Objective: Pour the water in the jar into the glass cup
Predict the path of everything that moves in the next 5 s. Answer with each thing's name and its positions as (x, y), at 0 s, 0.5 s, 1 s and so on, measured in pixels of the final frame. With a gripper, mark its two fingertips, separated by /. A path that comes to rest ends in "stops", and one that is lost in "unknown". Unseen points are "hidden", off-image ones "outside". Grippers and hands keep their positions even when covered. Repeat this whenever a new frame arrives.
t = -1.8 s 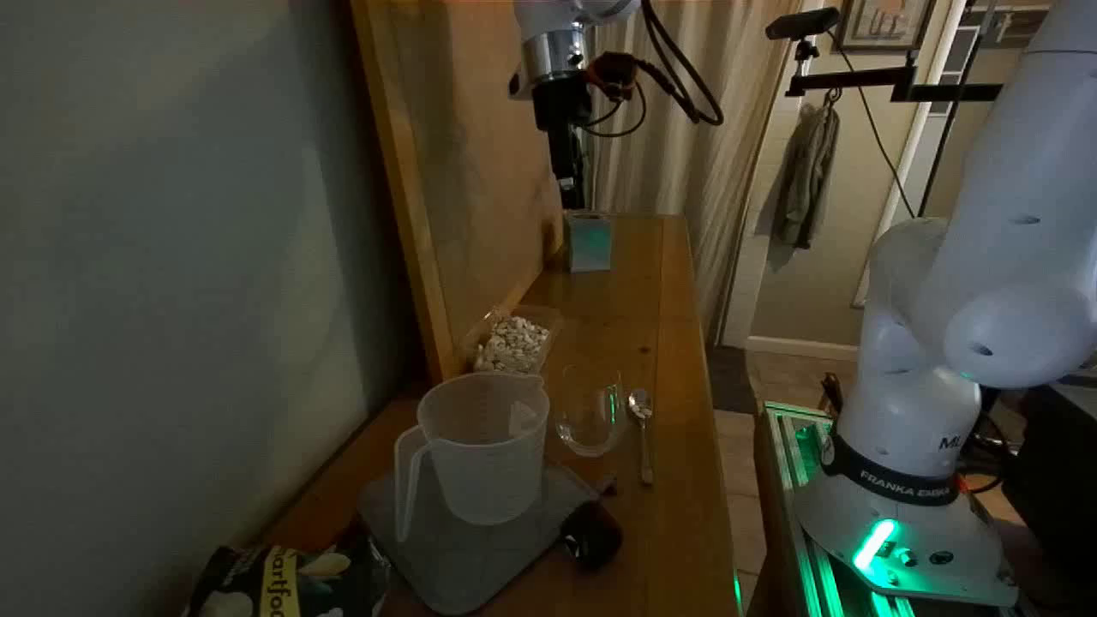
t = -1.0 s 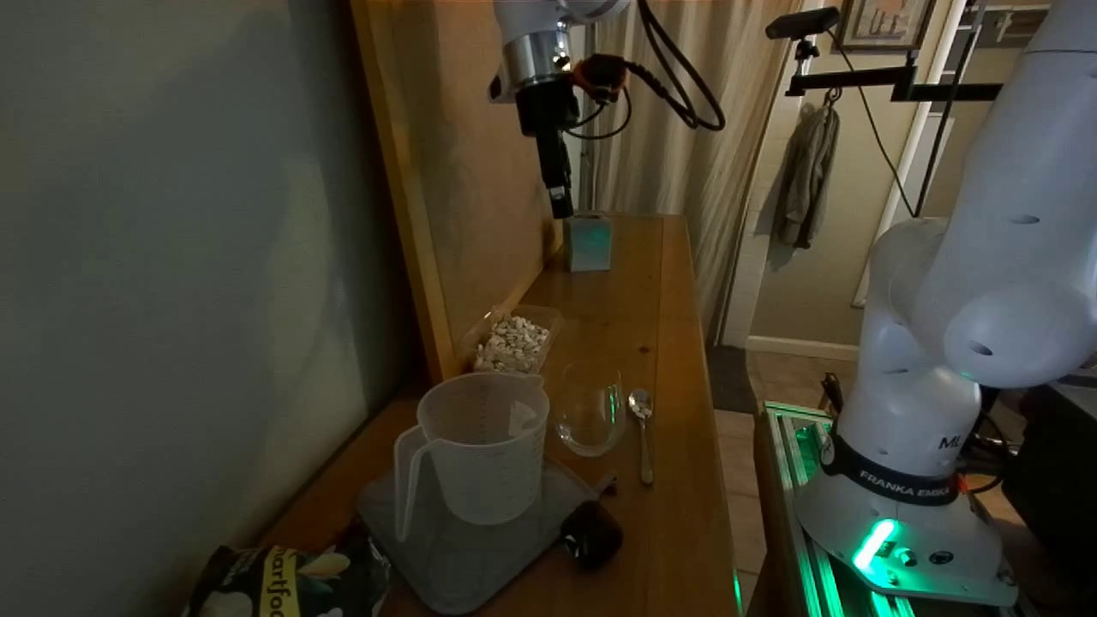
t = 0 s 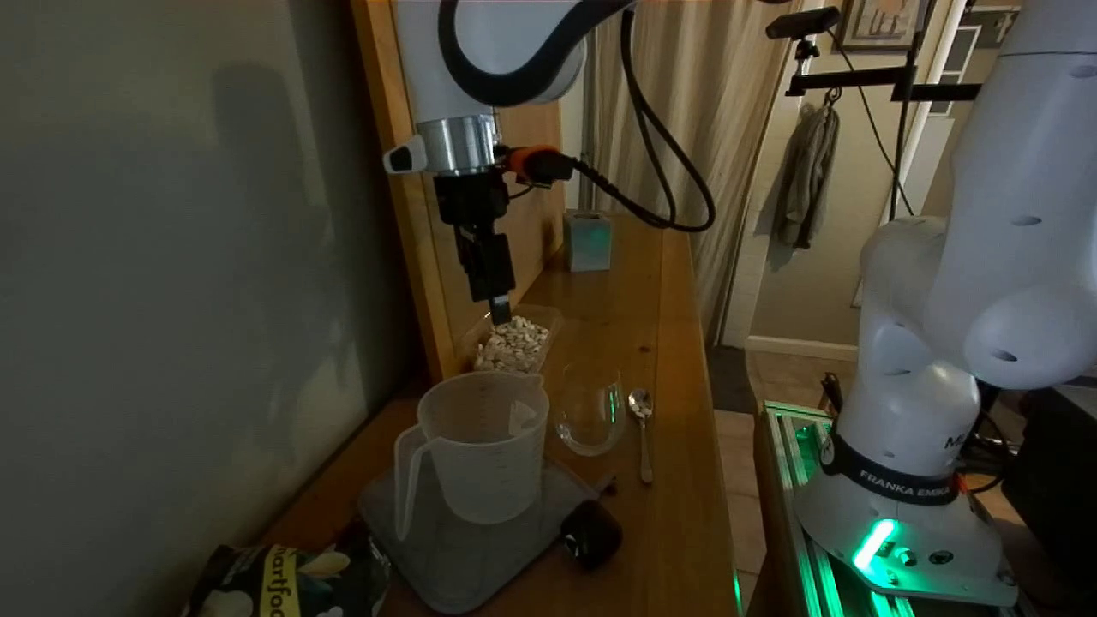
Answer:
translucent plastic measuring jug: (480, 447) (480, 447) (480, 447) (480, 447) (480, 447) (480, 447) (480, 447) (479, 445) (476, 437) (474, 428) (481, 419)
gripper: (482, 300)/(501, 322) (483, 318)/(504, 339) (472, 347)/(500, 369) (448, 366)/(484, 391) (440, 371)/(478, 395) (436, 381)/(474, 405) (442, 396)/(464, 411) (451, 403)/(453, 405) (449, 400)/(450, 400) (446, 381)/(447, 381) (451, 359)/(453, 360)

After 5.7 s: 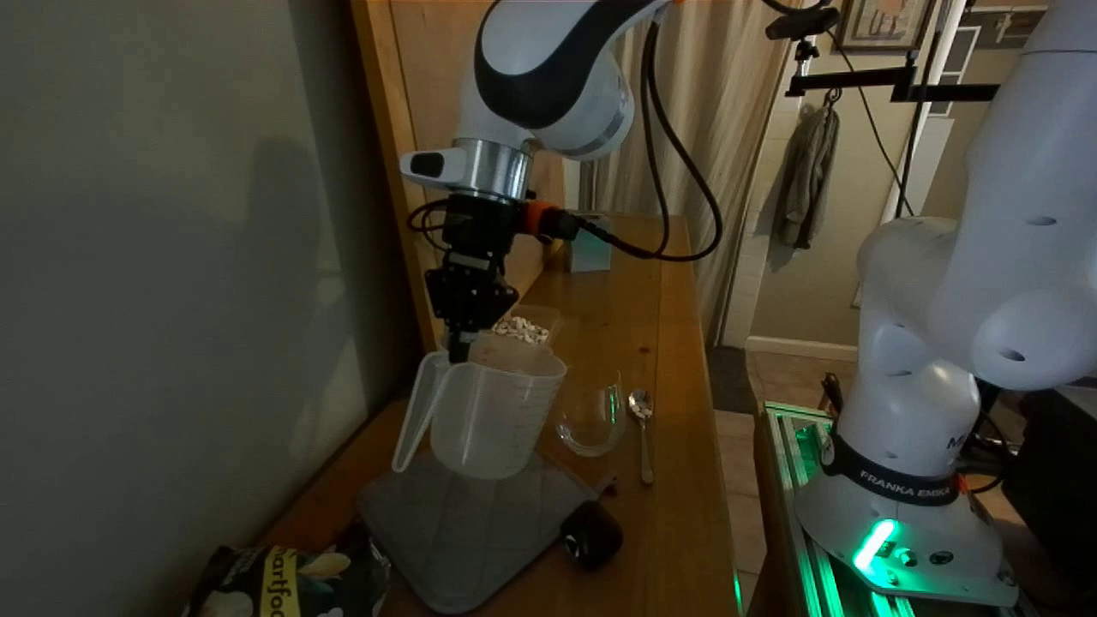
translucent plastic measuring jug: (490, 405) (491, 400) (492, 396) (498, 380) (507, 365) (525, 357) (534, 346) (541, 342) (543, 335) (542, 325) (544, 320)
gripper: (456, 360)/(458, 361) (454, 364)/(456, 365) (463, 352)/(465, 353) (473, 337)/(475, 338) (484, 329)/(486, 330) (504, 330)/(506, 331) (505, 317)/(507, 318) (511, 317)/(514, 317) (512, 308)/(515, 309) (513, 302)/(515, 302) (516, 299)/(519, 300)

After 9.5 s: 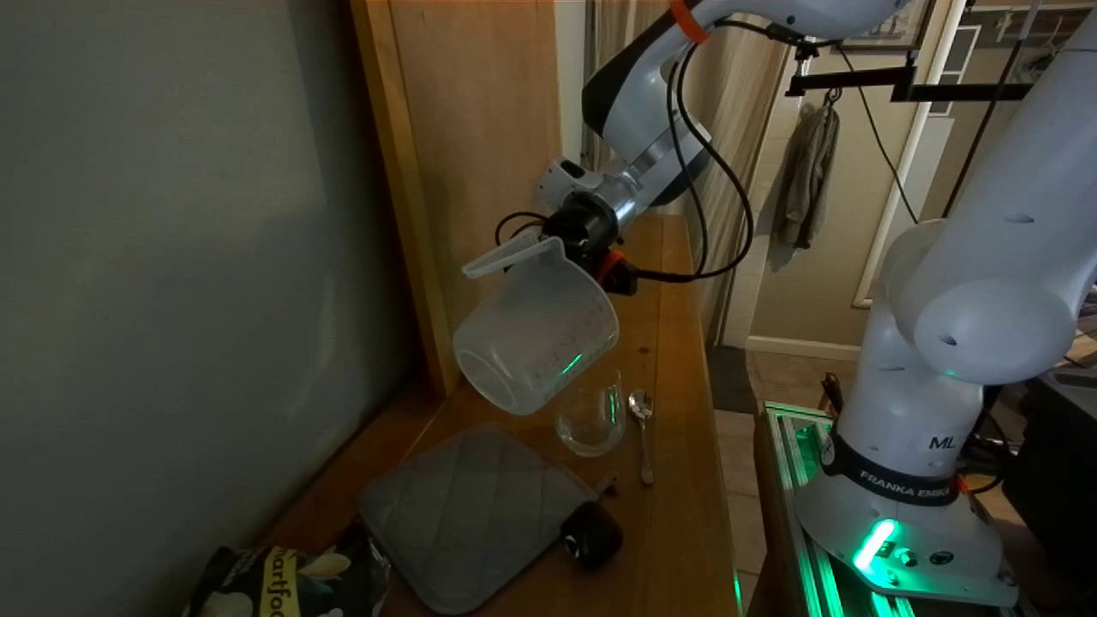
translucent plastic measuring jug: (533, 327) (517, 340) (509, 360) (515, 378) (515, 396) (510, 417) (508, 421) (506, 425) (490, 432) stops
gripper: (506, 308)/(508, 308) (493, 321)/(495, 322) (487, 340)/(489, 340) (496, 352)/(497, 352) (498, 360)/(499, 361) (498, 377)/(499, 377) (495, 376)/(496, 377) (491, 383)/(491, 383) (484, 381)/(492, 390) (463, 363)/(482, 382) (459, 329)/(483, 351)

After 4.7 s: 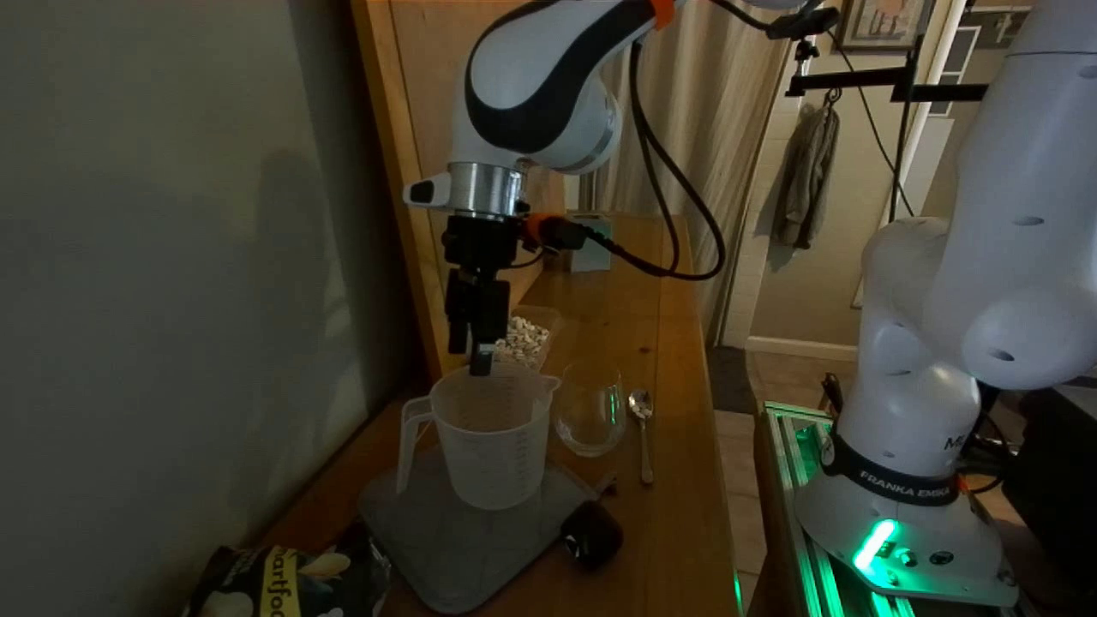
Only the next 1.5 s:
gripper: (459, 353)/(480, 374) (466, 321)/(494, 343) (487, 313)/(524, 336) (531, 310)/(566, 337)

